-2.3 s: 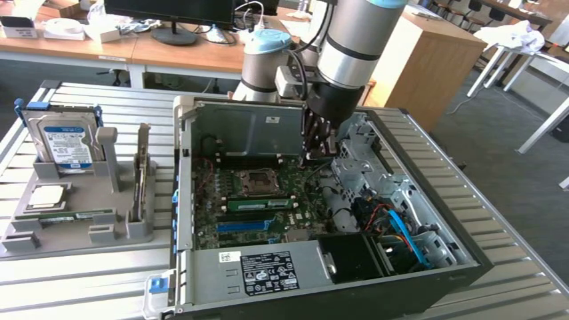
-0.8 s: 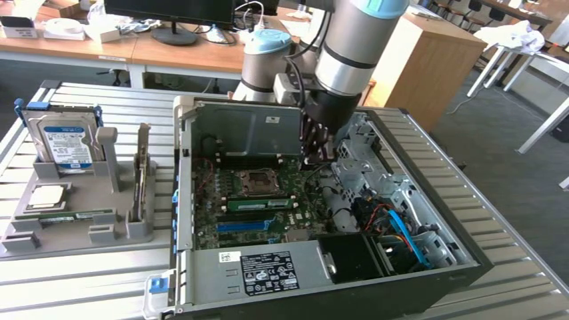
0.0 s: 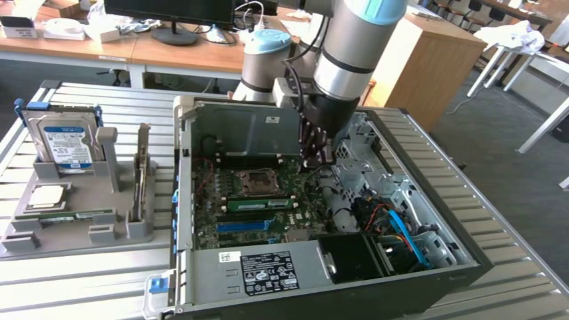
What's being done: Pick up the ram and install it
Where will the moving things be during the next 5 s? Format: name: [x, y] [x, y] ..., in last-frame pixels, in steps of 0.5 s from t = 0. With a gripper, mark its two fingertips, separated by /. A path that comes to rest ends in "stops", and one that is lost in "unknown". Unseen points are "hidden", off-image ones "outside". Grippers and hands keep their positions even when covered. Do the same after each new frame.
gripper: [303, 172]/[303, 172] [302, 173]/[302, 174] [301, 175]/[301, 175] [301, 176]/[301, 176] [300, 178]/[300, 178] [300, 179]/[300, 179] [300, 180]/[300, 180] [299, 181]/[299, 182] [299, 183]/[299, 183] stops

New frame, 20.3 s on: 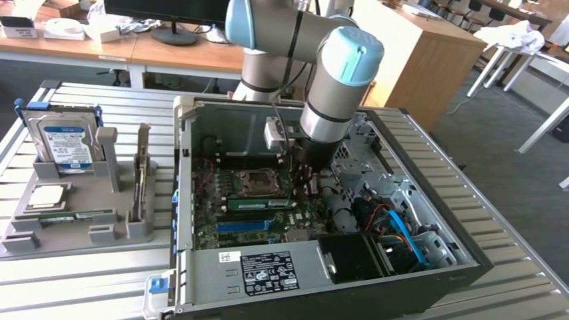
gripper: [293, 199]/[293, 199] [294, 196]/[294, 196] [295, 193]/[295, 193] [295, 192]/[295, 192] [284, 192]/[284, 192] [278, 193]/[278, 193] [272, 193]/[272, 193] [266, 193]/[266, 193] [261, 193]/[261, 193] [255, 194]/[255, 194] [251, 194]/[251, 194]

